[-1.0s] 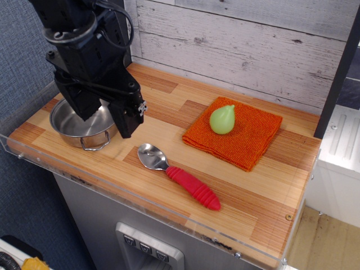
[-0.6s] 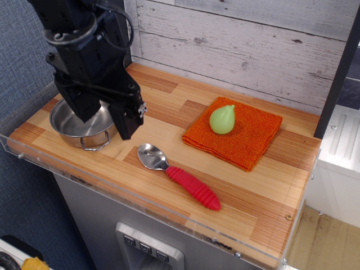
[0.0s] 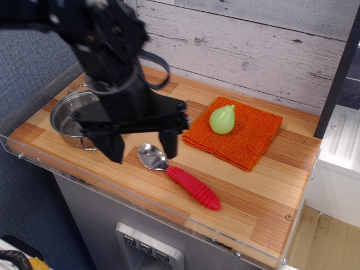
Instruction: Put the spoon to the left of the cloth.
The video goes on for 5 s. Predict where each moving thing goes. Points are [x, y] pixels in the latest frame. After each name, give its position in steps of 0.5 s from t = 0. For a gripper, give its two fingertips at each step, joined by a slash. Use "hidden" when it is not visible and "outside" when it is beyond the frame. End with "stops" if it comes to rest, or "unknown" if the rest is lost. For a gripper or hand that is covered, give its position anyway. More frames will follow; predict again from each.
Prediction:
spoon with red handle: [179, 177] [179, 177] [179, 177] [179, 177] [177, 179] [172, 176] [172, 152] [178, 135] [177, 119] [175, 113] [174, 109]
black robot gripper: [119, 162]/[172, 157] [159, 184]/[204, 168] [174, 194]/[214, 173] [174, 201]/[212, 179] [184, 202]/[204, 187] [179, 199]/[199, 184] [179, 175]/[199, 161] [173, 158]/[198, 150] [165, 138]/[189, 138] [161, 129]/[182, 132] [158, 121]/[177, 126]

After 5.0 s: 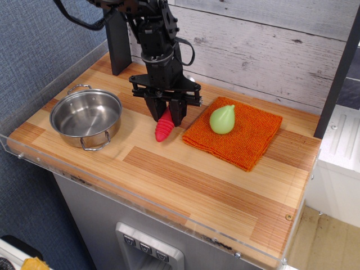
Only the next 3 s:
black robot gripper: [158, 121]/[177, 126] [157, 121]/[175, 125] [155, 119]/[175, 122] [146, 108]/[177, 113] [143, 93]/[177, 98] [162, 84]/[199, 94] [191, 107]/[239, 121]

